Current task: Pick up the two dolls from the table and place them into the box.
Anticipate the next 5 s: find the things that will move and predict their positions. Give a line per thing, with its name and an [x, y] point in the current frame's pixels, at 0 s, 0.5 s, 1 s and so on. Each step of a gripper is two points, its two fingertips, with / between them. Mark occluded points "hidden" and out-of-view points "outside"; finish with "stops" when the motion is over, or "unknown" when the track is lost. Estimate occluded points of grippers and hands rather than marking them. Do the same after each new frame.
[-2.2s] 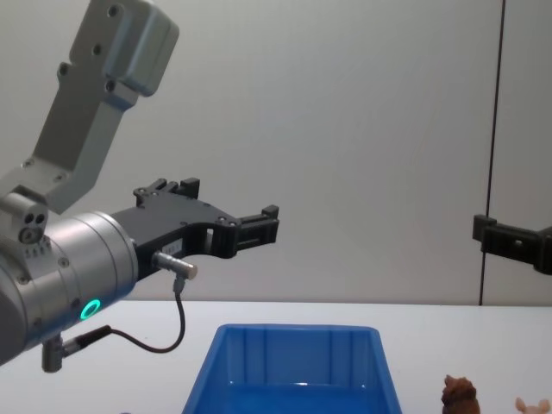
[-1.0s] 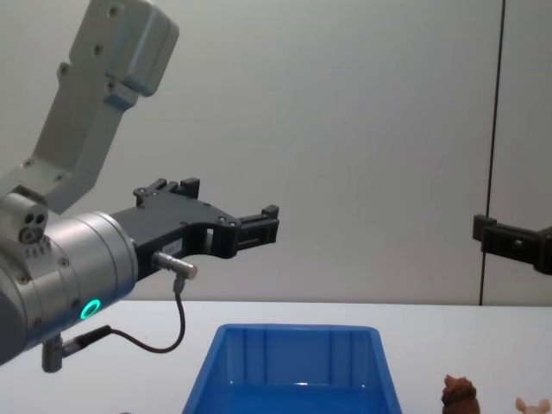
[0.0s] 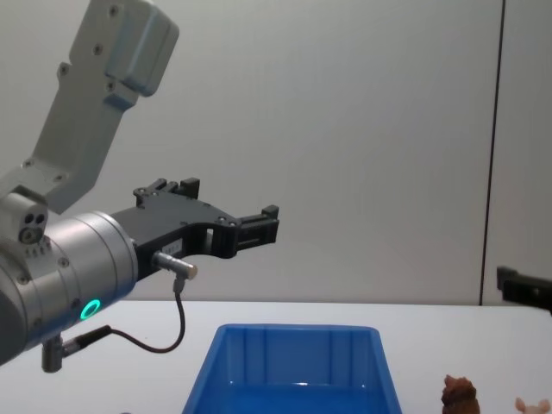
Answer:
pink toy pig: [533, 408] hidden hidden [533, 408] [533, 407] [536, 405] [503, 362] [461, 327] [372, 339] [293, 407] hidden
right gripper: [504, 276]/[550, 256] [511, 341]/[550, 321] [516, 388]/[550, 369] outside outside outside outside [450, 339]/[486, 328] [369, 337]/[406, 324] [303, 357]/[356, 338] [305, 366]/[378, 342]

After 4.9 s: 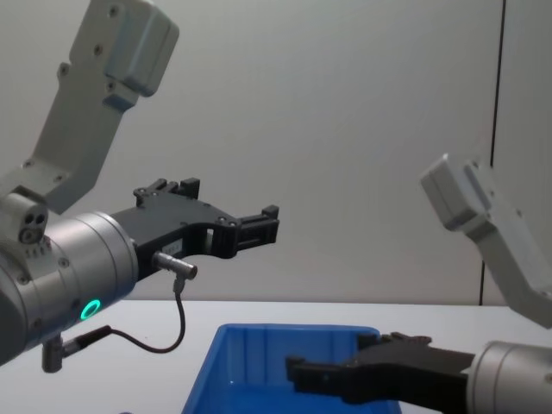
brown toy lion: hidden [461, 400] [461, 400] [461, 400] [461, 400] [459, 400] [451, 395] [440, 360] [383, 332] [332, 371] [325, 408]
right gripper: [292, 367]/[365, 342] [353, 362]/[431, 340] [414, 374]/[499, 353] [433, 395]/[518, 381] [438, 412]/[523, 411] outside outside [427, 380]/[462, 369] [371, 337]/[407, 323] [308, 339]/[358, 320] [304, 348]/[377, 325]

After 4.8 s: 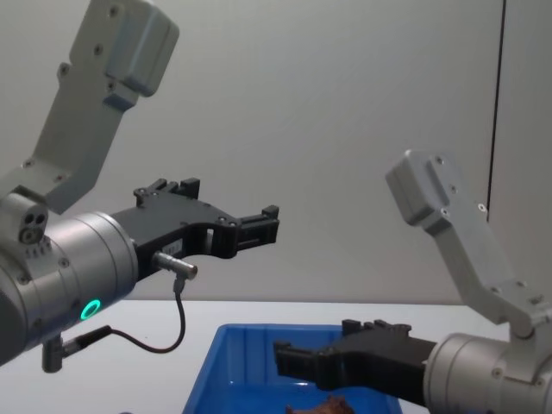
left gripper: [191, 186]/[272, 214] [191, 186]/[272, 214] [190, 187]/[271, 215] [180, 198]/[260, 223] [145, 238]/[226, 259] [98, 299]/[181, 317] [72, 352]/[155, 370] [64, 386]/[146, 404] [73, 402]/[152, 412] [90, 410]/[144, 412] [108, 412]/[131, 412]
right gripper: [280, 350]/[349, 328] [340, 344]/[418, 321] [393, 340]/[477, 319] [419, 341]/[506, 320] [427, 341]/[515, 321] stops

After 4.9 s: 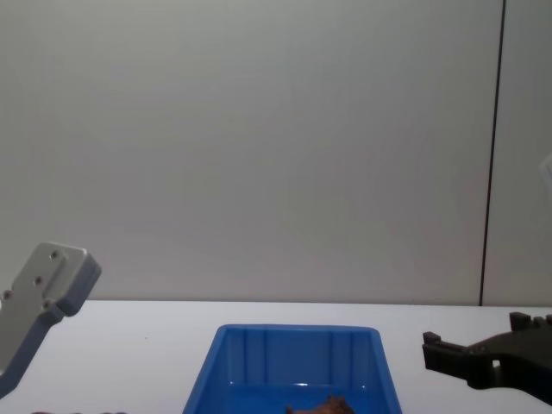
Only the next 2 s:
small blue toy: [122, 412] [126, 409] [140, 352] [187, 297] [254, 319]
left gripper: [107, 412]/[129, 412] [113, 408]/[138, 412] [125, 338]/[148, 343] [170, 280]/[192, 284] [234, 253]/[268, 264]

